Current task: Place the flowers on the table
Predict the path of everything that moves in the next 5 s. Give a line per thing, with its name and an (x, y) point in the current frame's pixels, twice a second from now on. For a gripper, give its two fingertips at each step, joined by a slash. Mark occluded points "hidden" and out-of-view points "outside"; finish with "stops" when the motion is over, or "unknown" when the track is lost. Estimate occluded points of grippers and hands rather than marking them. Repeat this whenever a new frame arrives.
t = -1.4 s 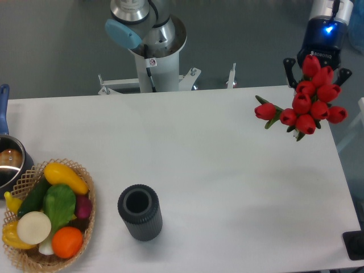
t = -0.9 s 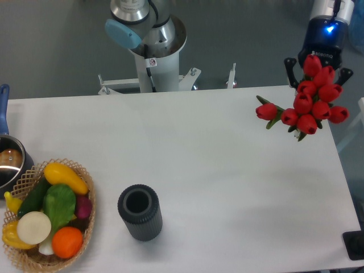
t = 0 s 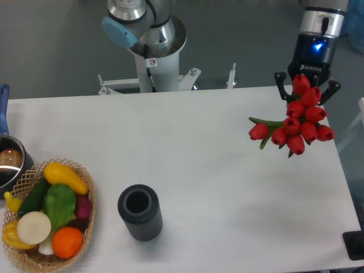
red tulip bouquet: (297, 118) (279, 141) (247, 172) (230, 183) (217, 189) (211, 193) (209, 194) (211, 196) stops
gripper: (301, 122)/(289, 120) (286, 135)/(276, 133) (260, 164)/(250, 161) (242, 178)/(233, 174) (231, 184)/(223, 180) (218, 192)/(210, 187) (219, 194)/(209, 187) (225, 196)/(206, 184) (231, 197)/(205, 180) (300, 186)/(265, 175) (332, 145)/(291, 142)

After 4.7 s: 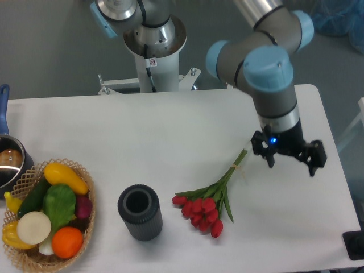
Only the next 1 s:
gripper: (314, 171)/(277, 164) (351, 121)/(307, 123) (350, 95)/(307, 96)

